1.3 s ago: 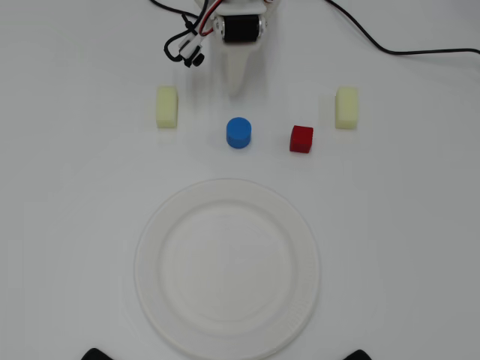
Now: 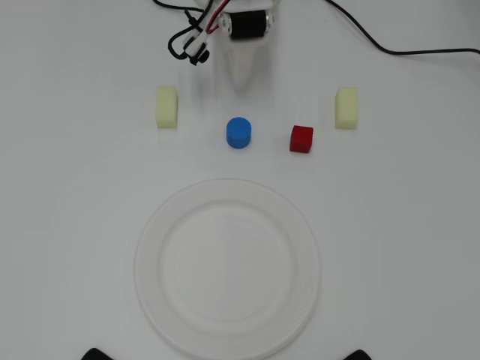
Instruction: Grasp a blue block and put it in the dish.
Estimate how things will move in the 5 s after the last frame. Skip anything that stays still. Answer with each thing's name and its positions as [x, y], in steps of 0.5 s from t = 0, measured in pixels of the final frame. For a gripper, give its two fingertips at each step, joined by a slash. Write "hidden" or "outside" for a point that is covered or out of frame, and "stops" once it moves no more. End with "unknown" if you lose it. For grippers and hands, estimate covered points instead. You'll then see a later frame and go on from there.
blue cylindrical block: [239, 133] [239, 133] [239, 133] [236, 131] [228, 151] [215, 187] [207, 215] [206, 225] stops
white robot gripper: [240, 88]/[241, 85] [256, 133]/[254, 117] [245, 156]/[243, 129] [240, 150]/[238, 129] [230, 168]/[229, 150] [214, 204]/[216, 186] [204, 234]/[208, 214] [203, 248]/[206, 223] [196, 254]/[202, 216] [226, 168]/[228, 125] [237, 111]/[237, 79]

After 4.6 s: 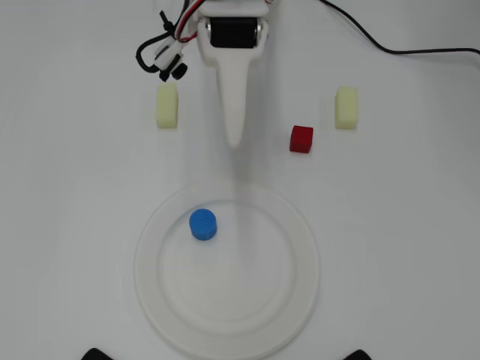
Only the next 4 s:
white robot gripper: [234, 146]/[235, 103] [238, 102]/[238, 74] [233, 98]/[234, 80] [229, 93]/[230, 87] stops

